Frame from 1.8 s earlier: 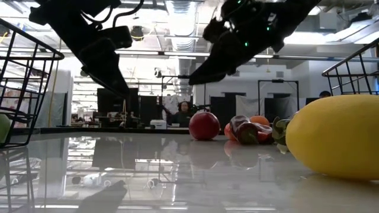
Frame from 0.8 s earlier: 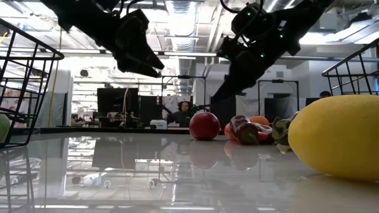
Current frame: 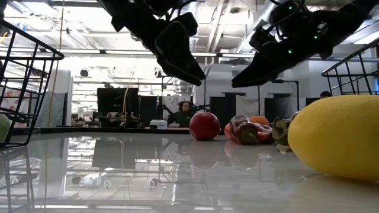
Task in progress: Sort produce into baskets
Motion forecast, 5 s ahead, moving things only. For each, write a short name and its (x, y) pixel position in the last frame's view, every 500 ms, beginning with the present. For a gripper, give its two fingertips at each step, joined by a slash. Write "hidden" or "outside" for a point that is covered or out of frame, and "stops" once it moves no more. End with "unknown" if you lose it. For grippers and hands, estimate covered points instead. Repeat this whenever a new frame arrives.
red apple: (204, 126) (204, 126) (204, 126) (204, 126) (203, 125) (186, 109) (118, 60) (50, 11) (8, 28) hidden hidden
robot's left gripper: (200, 84)/(203, 79) (209, 90)/(213, 85) (212, 102)/(221, 100) (208, 123)/(215, 127) (207, 132)/(213, 139) (198, 110)/(202, 115) (165, 40)/(157, 12) (59, 12)/outside outside outside (57, 32)/outside
robot's right gripper: (231, 82)/(232, 86) (234, 88)/(235, 91) (234, 87)/(235, 90) (235, 89)/(236, 92) (235, 89)/(236, 92) (235, 89)/(236, 92) (235, 89)/(236, 92) (235, 86)/(236, 90) (235, 82)/(237, 86) (239, 81)/(239, 86) (241, 62)/(238, 70)

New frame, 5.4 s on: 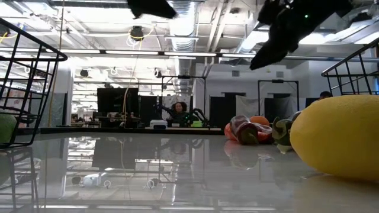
yellow mango: (351, 137) (351, 137) (351, 137) (351, 137) (351, 137) (335, 135) (153, 14) hidden (1, 18) hidden hidden
robot's left gripper: (176, 18)/outside (251, 52)/(252, 23) (319, 72)/(331, 47) (341, 69)/(363, 57) (370, 114)/outside (338, 130)/(348, 145) (164, 34)/(140, 9) outside outside outside (74, 11)/outside
robot's right gripper: (250, 63)/(250, 69) (264, 31)/(267, 38) (276, 34)/(280, 41) (274, 31)/(277, 40) (274, 29)/(277, 39) (274, 29)/(277, 39) (275, 30)/(278, 40) (275, 30)/(278, 40) (275, 32)/(278, 42) (275, 31)/(278, 41) (276, 34)/(279, 44)

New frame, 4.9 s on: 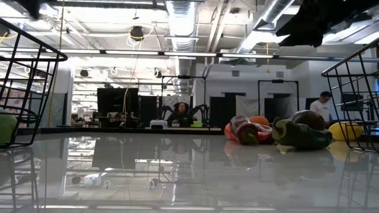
purple sweet potato: (243, 130) (243, 130) (243, 130) (243, 130) (243, 130) (182, 129) (105, 129) (86, 130) stops
orange carrot: (234, 131) (234, 131) (234, 131) (234, 131) (234, 131) (226, 131) (215, 131) stops
robot's left gripper: (39, 19)/outside (144, 37)/(145, 24) (207, 86)/(209, 89) (238, 105)/(243, 107) (238, 111)/(255, 112) (191, 121)/(195, 135) (162, 94)/(163, 103) (116, 97)/(125, 98) (84, 109)/(100, 114) (81, 120)/(97, 126) (81, 125)/(97, 131)
robot's right gripper: (276, 34)/(279, 44) (273, 44)/(276, 53) (260, 73)/(264, 77) (262, 76)/(263, 81) (253, 68)/(256, 71) (255, 50)/(257, 55) (255, 50)/(257, 55) (253, 48)/(255, 52) (250, 40)/(253, 44) (247, 36)/(250, 40) (247, 36)/(250, 40)

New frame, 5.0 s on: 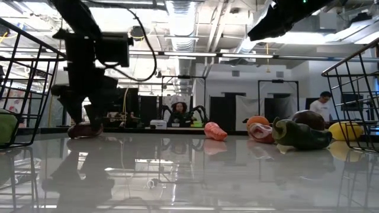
purple sweet potato: (85, 130) (86, 130) (133, 105) (179, 62) (190, 45) (192, 42) (192, 42) (192, 44) (193, 48) (225, 41) (294, 21)
robot's left gripper: (81, 125)/(97, 131) (88, 129)/(100, 132) (131, 110)/(136, 110) (187, 52)/(191, 50) (194, 39)/(197, 36) (196, 37)/(198, 34) (196, 36)/(199, 33) (194, 40)/(198, 35) (189, 45)/(196, 39) (191, 48)/(192, 36) (186, 57)/(187, 44)
robot's right gripper: (247, 36)/(250, 40) (247, 36)/(250, 40) (244, 36)/(244, 43) (211, 33)/(212, 44) (200, 20)/(200, 33) (193, 10)/(191, 23) (193, 12)/(191, 20) (193, 13)/(191, 21) (194, 22)/(193, 29) (207, 24)/(204, 32) outside/(270, 5)

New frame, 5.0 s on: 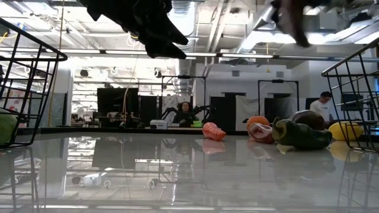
purple sweet potato: (294, 21) (351, 92) (361, 108) stops
orange carrot: (214, 131) (214, 131) (214, 131) (213, 131) (213, 131) (212, 131) (212, 131) (211, 131) (209, 131) stops
robot's left gripper: (186, 57)/(187, 44) (185, 58)/(188, 45) (184, 57)/(189, 49) (186, 70)/(189, 66) (181, 74)/(184, 68) (173, 81)/(171, 78) (173, 82)/(170, 79) (172, 83)/(169, 79) (172, 83)/(169, 79) (171, 85)/(168, 81) (168, 88)/(165, 85)
robot's right gripper: outside/(270, 5) (335, 48)/(324, 63) (296, 35)/(292, 51) (258, 109)/(266, 112) (213, 116)/(222, 118) (200, 123)/(211, 122) (207, 122)/(220, 119) (200, 128)/(214, 127) (204, 129)/(211, 128) (207, 128)/(211, 127) (209, 82)/(211, 82)

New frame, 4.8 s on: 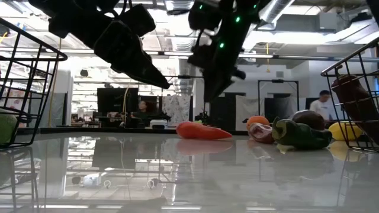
orange carrot: (203, 131) (211, 131) (204, 131) (200, 131) (204, 111) (209, 86) (258, 61) (320, 36) (368, 17) hidden hidden
robot's left gripper: (169, 87)/(166, 84) (171, 84)/(169, 80) (167, 86)/(163, 82) (167, 87)/(162, 83) (165, 88)/(161, 85) (168, 84)/(165, 79) (183, 67)/(175, 53) (184, 72)/(177, 61) (179, 65)/(170, 54) (183, 56)/(173, 43) (171, 56)/(162, 48)
robot's right gripper: (205, 101)/(208, 102) (210, 78)/(213, 79) (194, 124)/(206, 122) (186, 132)/(198, 131) (187, 133)/(193, 133) (194, 96)/(201, 97) (234, 47)/(238, 52) (311, 13)/(313, 22) outside (331, 23)/(337, 33) (277, 79)/(269, 82)

